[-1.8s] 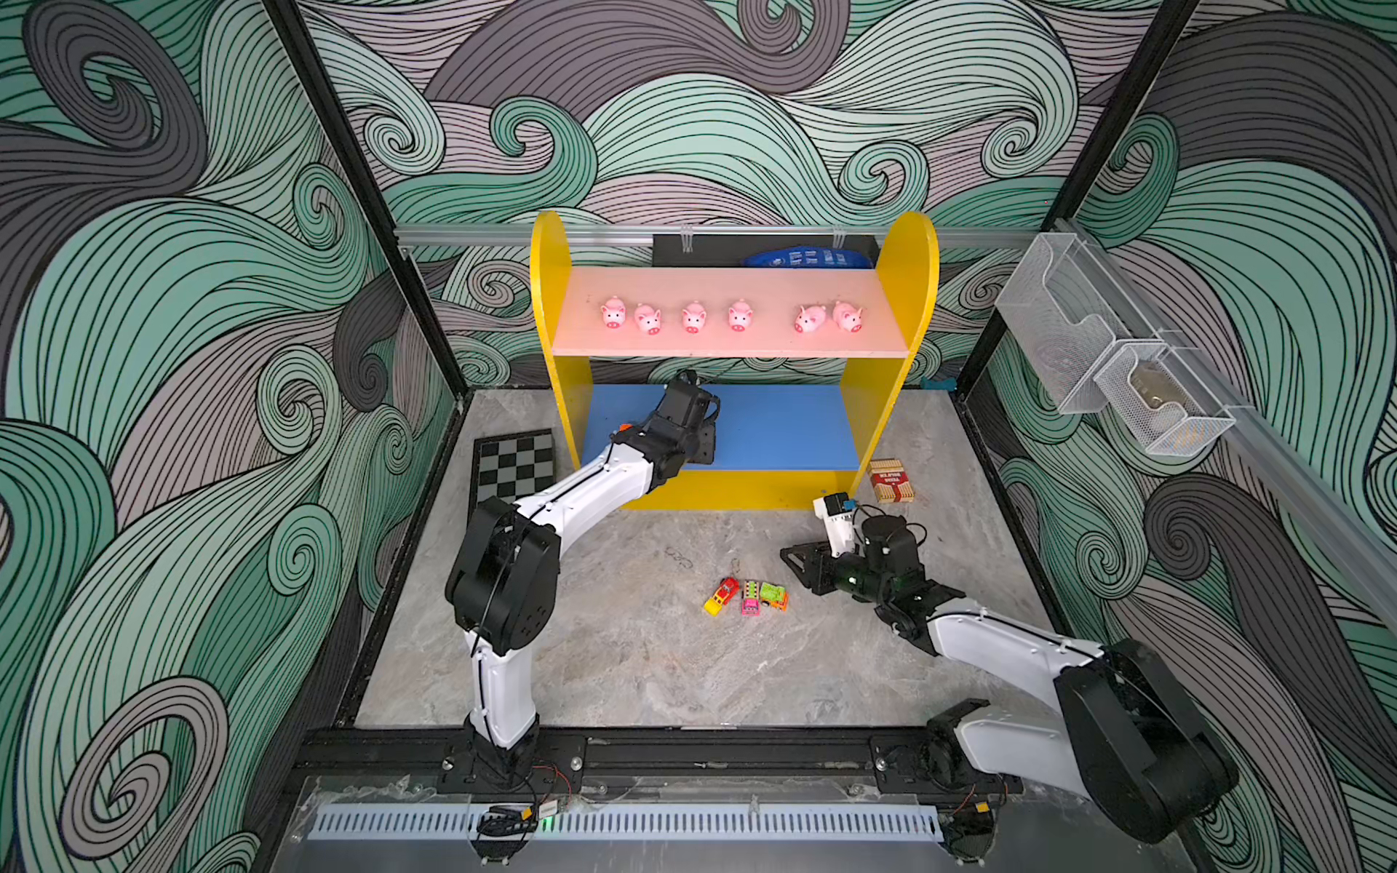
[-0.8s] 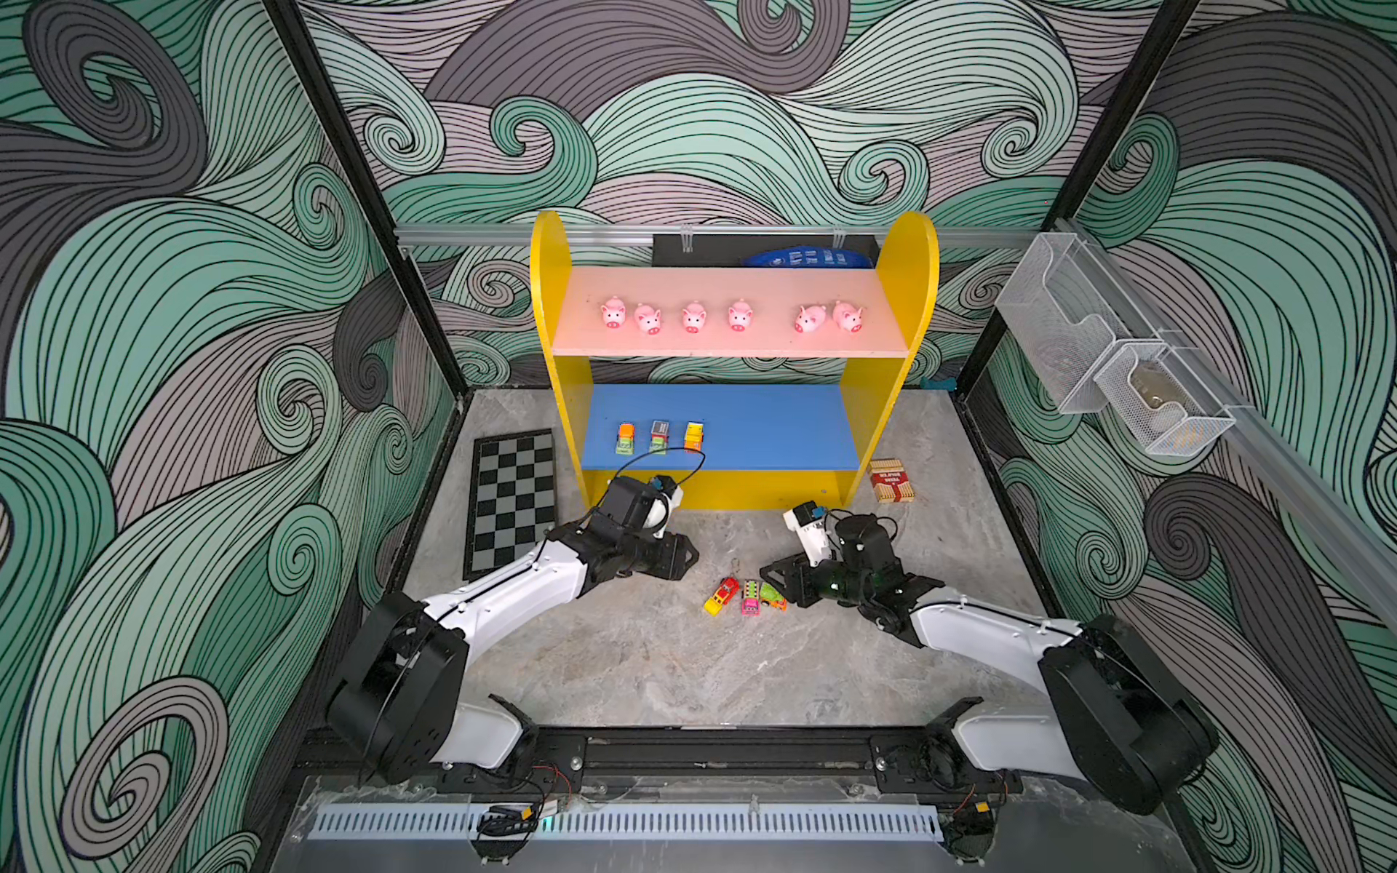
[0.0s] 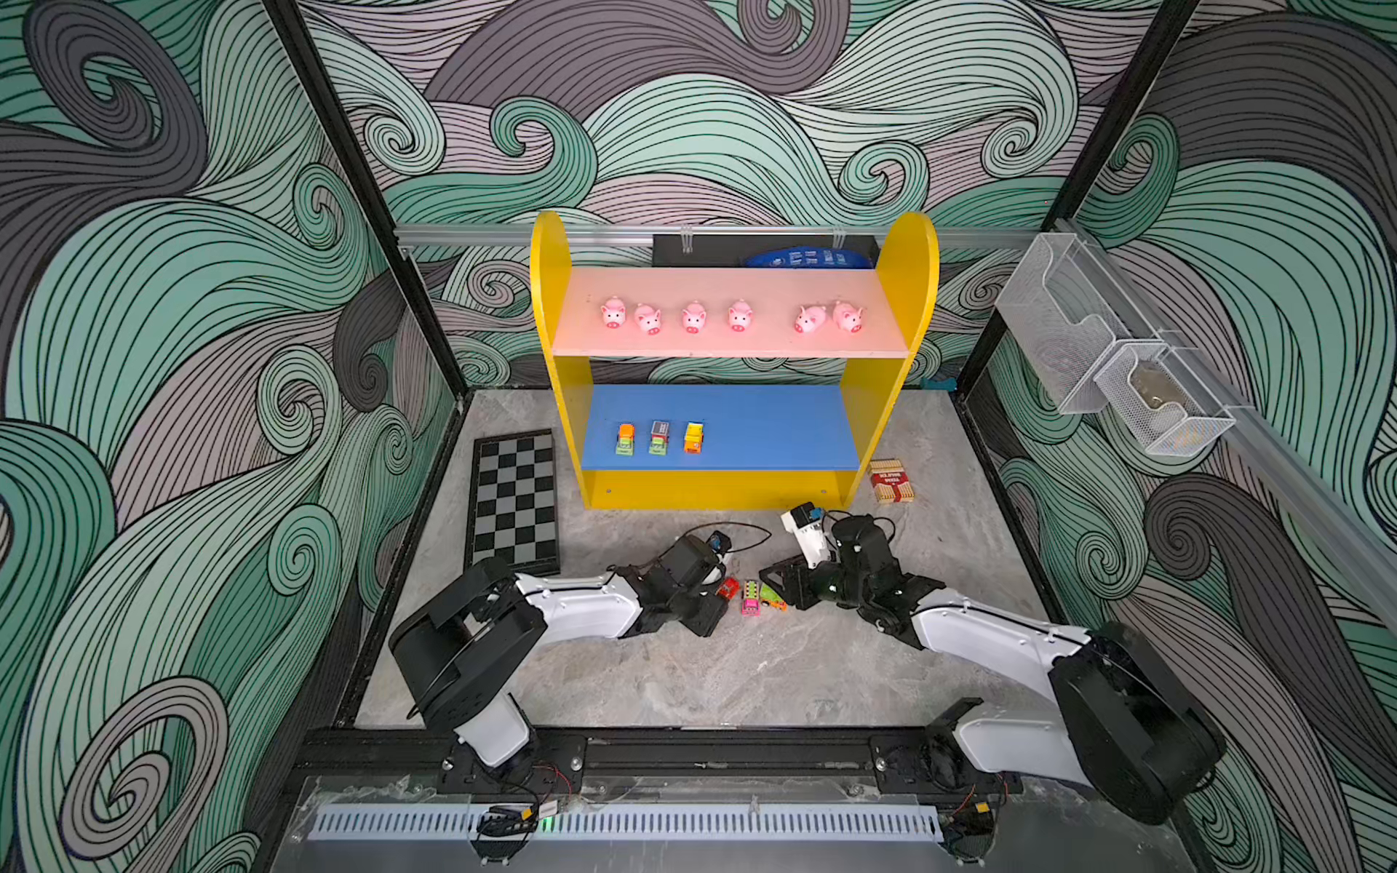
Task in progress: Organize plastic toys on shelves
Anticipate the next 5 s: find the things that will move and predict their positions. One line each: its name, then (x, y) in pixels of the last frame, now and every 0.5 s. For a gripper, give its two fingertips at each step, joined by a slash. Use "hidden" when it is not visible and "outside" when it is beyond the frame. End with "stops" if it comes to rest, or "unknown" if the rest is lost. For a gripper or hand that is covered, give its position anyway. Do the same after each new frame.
left gripper: (714, 587)/(729, 600) (714, 583)/(731, 591) (710, 579)/(727, 586) (711, 575)/(729, 581) (713, 570)/(731, 577) (723, 525)/(740, 530) (734, 473)/(751, 477) (734, 441)/(751, 446) (729, 434)/(746, 439) stops

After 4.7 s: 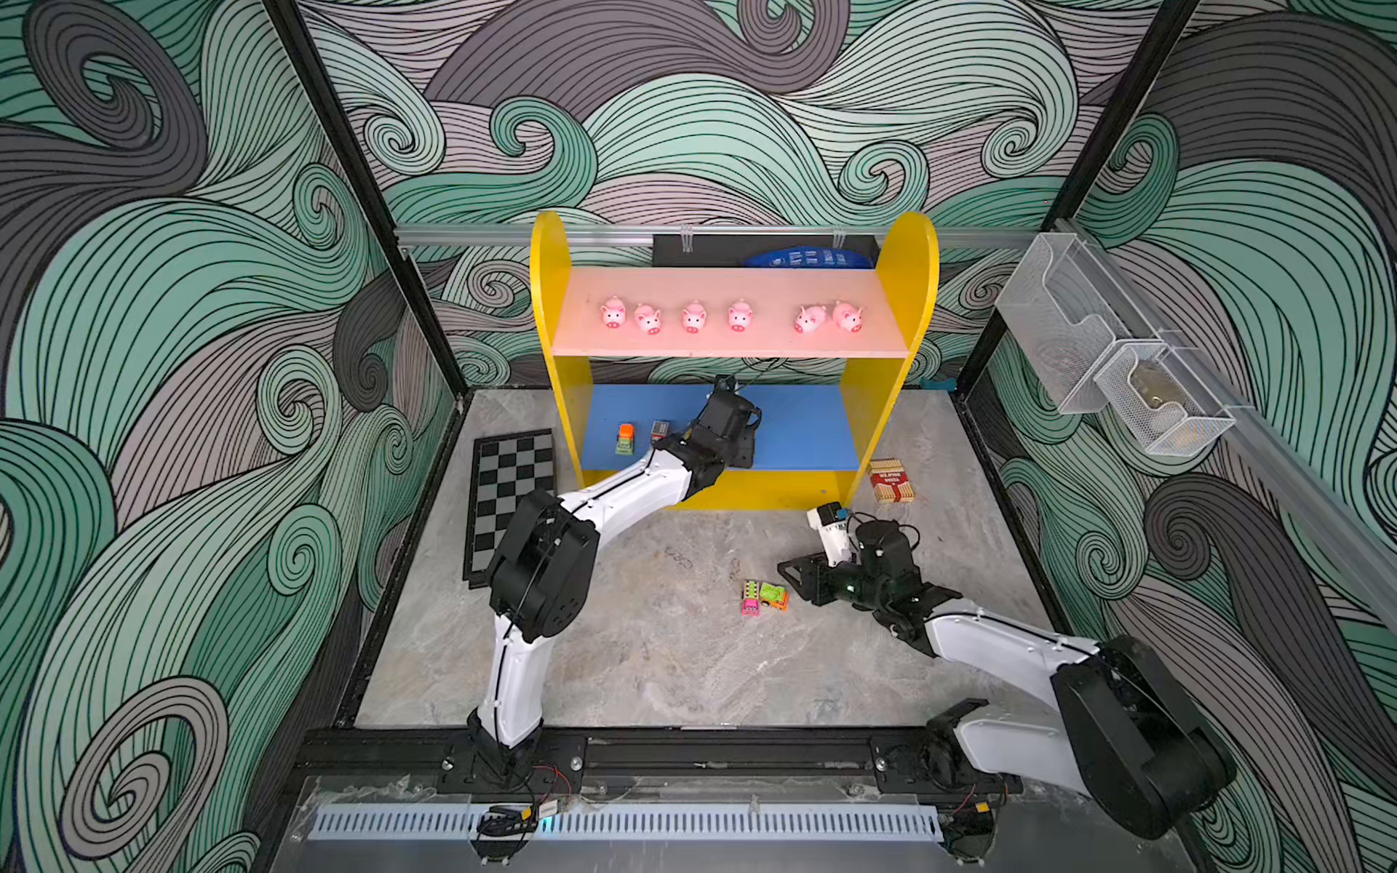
left gripper: (723, 434)/(744, 439) (722, 445)/(743, 453) (721, 456)/(742, 466) (732, 534)/(751, 550) (744, 589)/(761, 607) (744, 583)/(761, 598) (733, 578)/(748, 589) (723, 574)/(739, 584) (716, 558)/(735, 567) (686, 539)/(706, 550) (681, 539)/(698, 548)
right gripper: (777, 565)/(790, 557) (777, 565)/(790, 557) (777, 565)/(790, 557) (775, 579)/(788, 569) (774, 591)/(787, 579) (772, 594)/(786, 581) (767, 595)/(783, 582) (761, 600)/(780, 587) (766, 596)/(783, 582) (764, 581)/(781, 570) (762, 581)/(782, 574)

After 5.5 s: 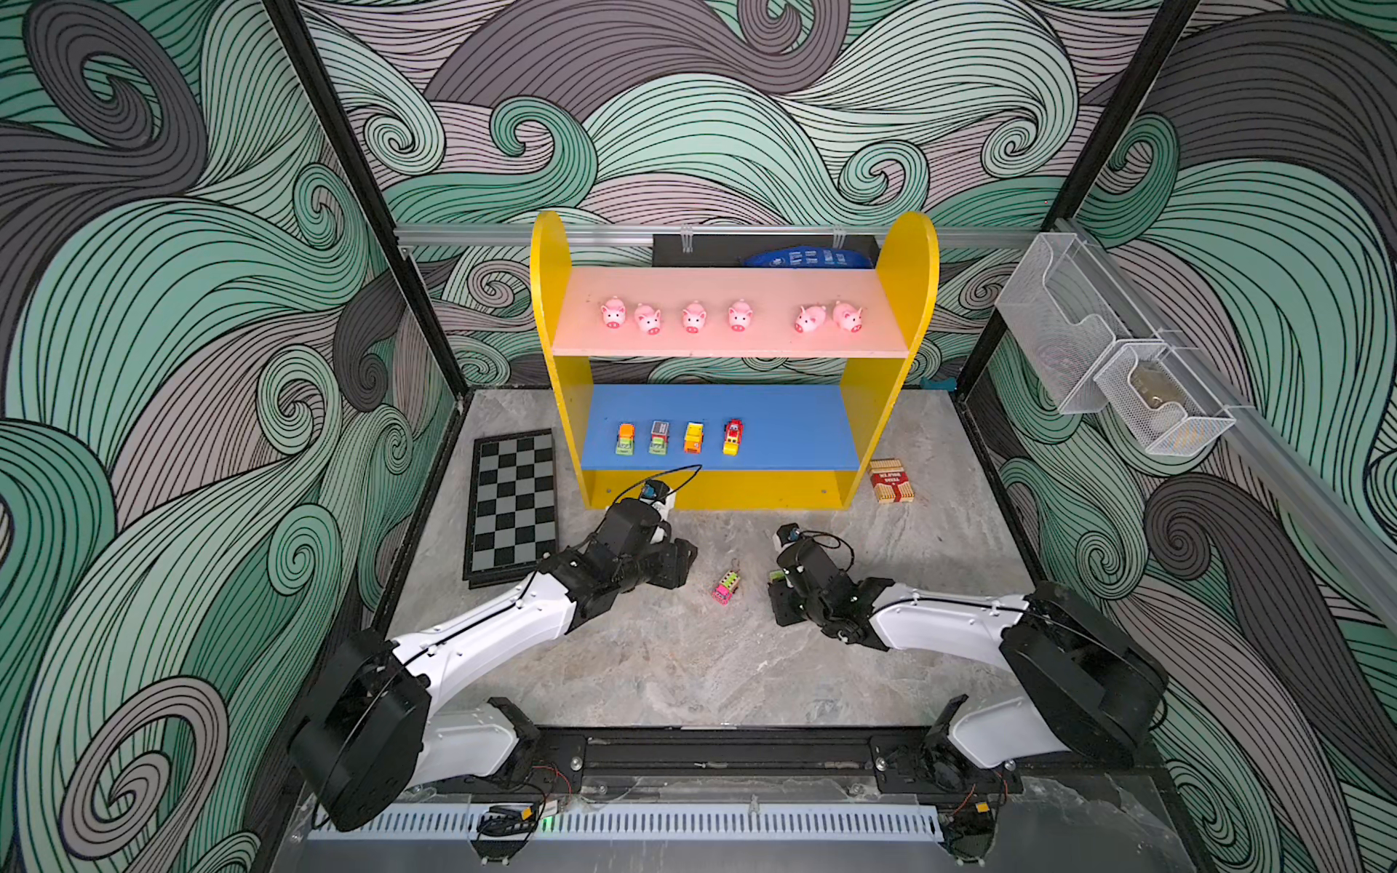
green and orange toy truck: (779, 583) (769, 544) (762, 465) (760, 439) stops
left gripper: (679, 539)/(698, 548) (676, 539)/(694, 548) (674, 539)/(694, 548) (674, 539)/(694, 548) (674, 539)/(694, 548) (674, 539)/(694, 548) (674, 539)/(694, 548) (675, 543)/(694, 553) (680, 563)/(697, 575) (696, 572)/(711, 587) (700, 576)/(715, 589)
right gripper: (768, 585)/(788, 578) (758, 546)/(777, 540) (751, 467)/(771, 463) (749, 441)/(771, 439) (747, 441)/(769, 439) (744, 441)/(768, 439) (747, 436)/(773, 434) (757, 449)/(778, 443) (761, 551)/(778, 540) (739, 587)/(754, 575) (735, 579)/(750, 568)

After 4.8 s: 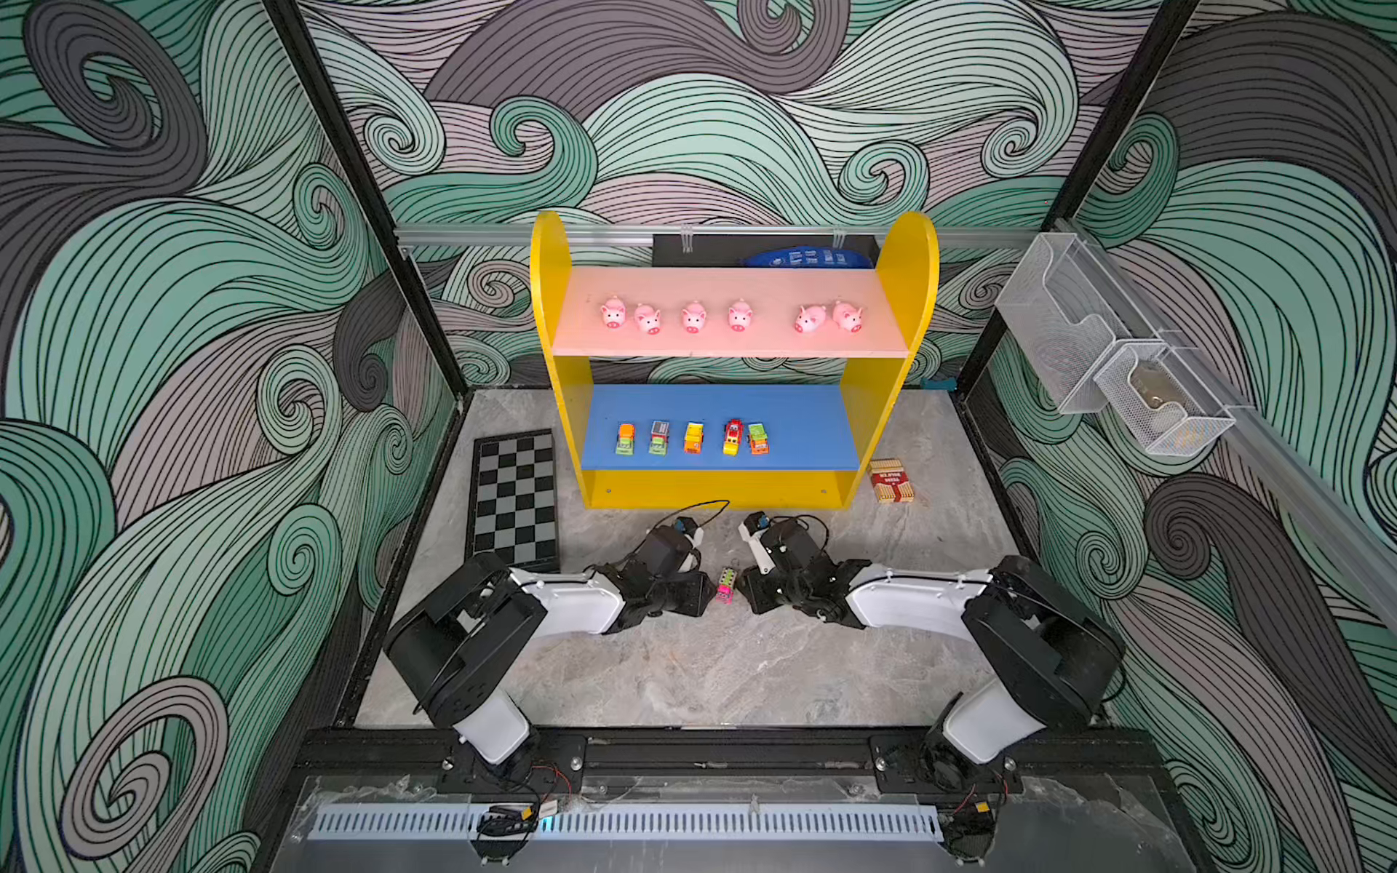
pink toy truck: (725, 585) (725, 587) (725, 585) (725, 583) hidden (760, 524) (792, 465) (790, 440) stops
left gripper: (701, 574)/(716, 587) (698, 581)/(714, 594) (666, 549)/(684, 560) (638, 535)/(656, 543) (628, 531)/(645, 537) (619, 527)/(637, 533) stops
right gripper: (736, 581)/(751, 570) (733, 576)/(749, 565) (720, 589)/(738, 576) (715, 587)/(734, 578) (723, 578)/(740, 571) (744, 538)/(763, 531) (779, 469)/(801, 465) (781, 444)/(801, 440) stops

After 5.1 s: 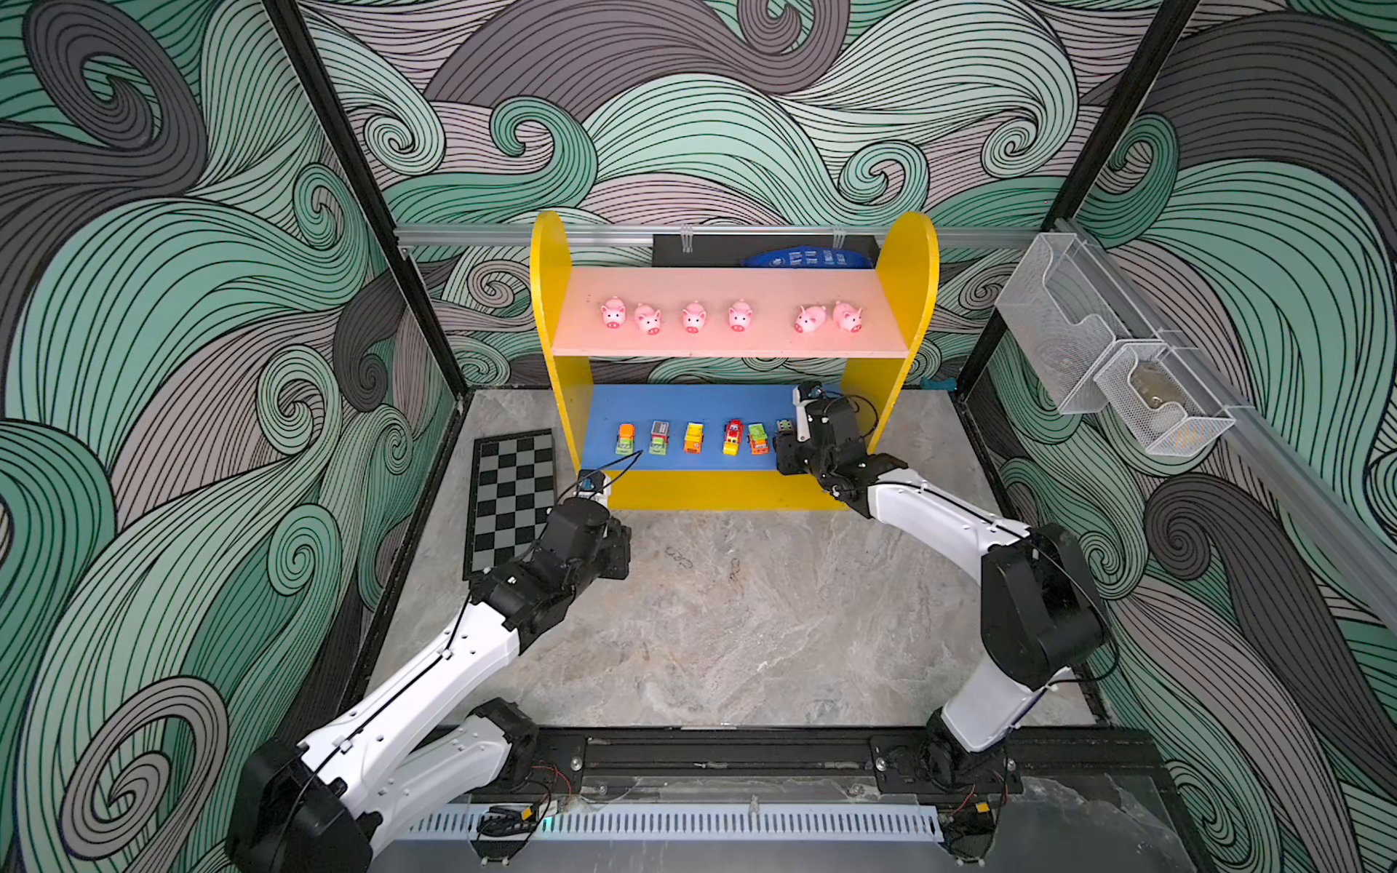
left gripper: (613, 524)/(631, 530) (598, 511)/(617, 515) (576, 506)/(597, 507) (551, 506)/(573, 504) (530, 505)/(556, 500) (528, 497)/(565, 493) (524, 496)/(574, 493) stops
right gripper: (773, 439)/(799, 436) (801, 464)/(825, 461) (837, 482)/(861, 481) (878, 495)/(901, 498) (909, 504)/(936, 509) (905, 494)/(944, 504) stops

